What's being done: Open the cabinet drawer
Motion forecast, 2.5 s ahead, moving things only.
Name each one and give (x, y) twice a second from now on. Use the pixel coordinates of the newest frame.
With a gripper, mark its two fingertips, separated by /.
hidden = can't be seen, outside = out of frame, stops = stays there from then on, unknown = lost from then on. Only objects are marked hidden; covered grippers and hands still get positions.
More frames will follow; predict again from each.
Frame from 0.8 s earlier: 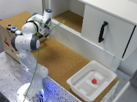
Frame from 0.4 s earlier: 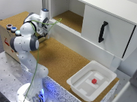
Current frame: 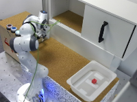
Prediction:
gripper: (43, 38)/(38, 34) (43, 39)/(37, 34) (41, 38)/(36, 34) (41, 39)/(36, 34) (42, 40)/(38, 35) (42, 41)/(38, 35)

